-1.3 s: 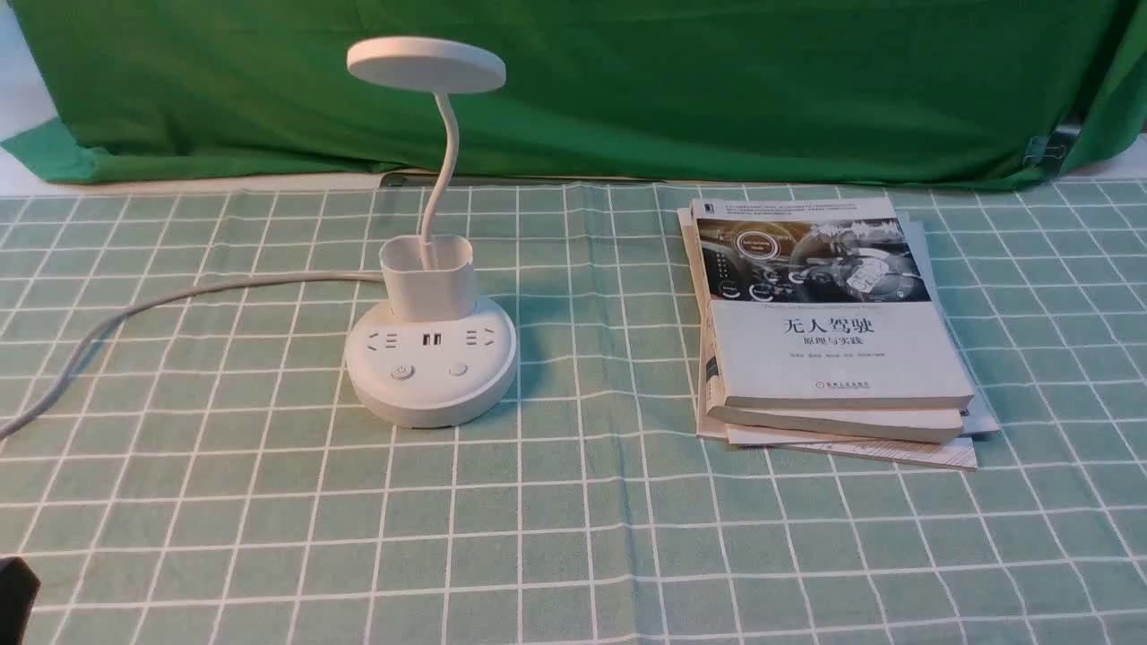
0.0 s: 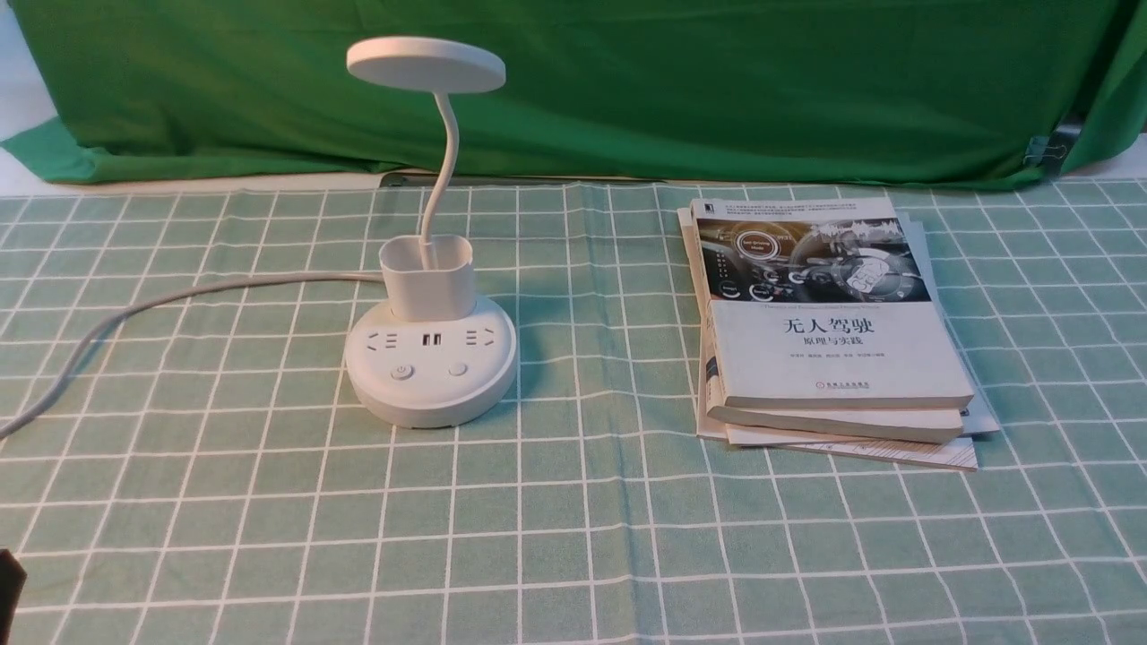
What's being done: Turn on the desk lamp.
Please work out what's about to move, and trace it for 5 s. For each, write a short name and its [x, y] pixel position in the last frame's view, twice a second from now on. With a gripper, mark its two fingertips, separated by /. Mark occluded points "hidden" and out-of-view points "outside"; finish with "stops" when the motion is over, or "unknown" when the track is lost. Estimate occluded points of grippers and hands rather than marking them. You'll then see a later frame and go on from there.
robot's left gripper: [2, 547]/[6, 547] outside outside outside [224, 370]/[228, 369] [419, 360]/[422, 360] [459, 332]/[462, 332] [464, 346]/[467, 346] [462, 346]/[465, 346] [458, 361]/[460, 362] [387, 453]/[390, 454]

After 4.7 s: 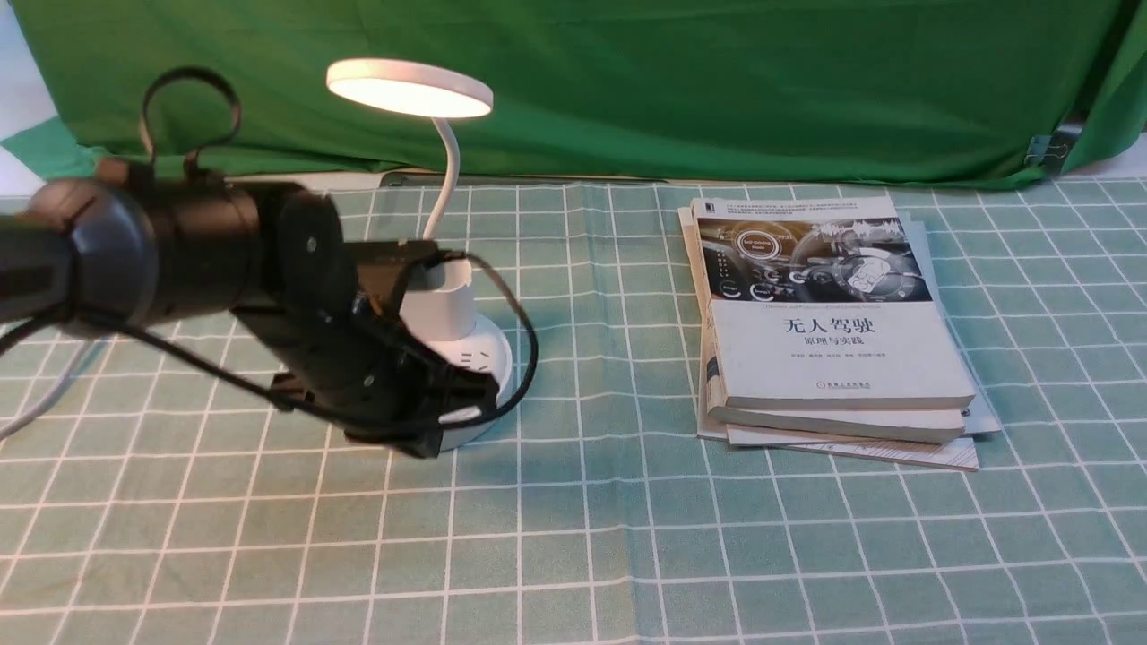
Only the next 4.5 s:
robot's left gripper: [439, 422]/[442, 422] [335, 426]/[339, 426] [169, 380]/[173, 381] [12, 248]/[17, 250] outside outside [26, 563]/[31, 563] stops

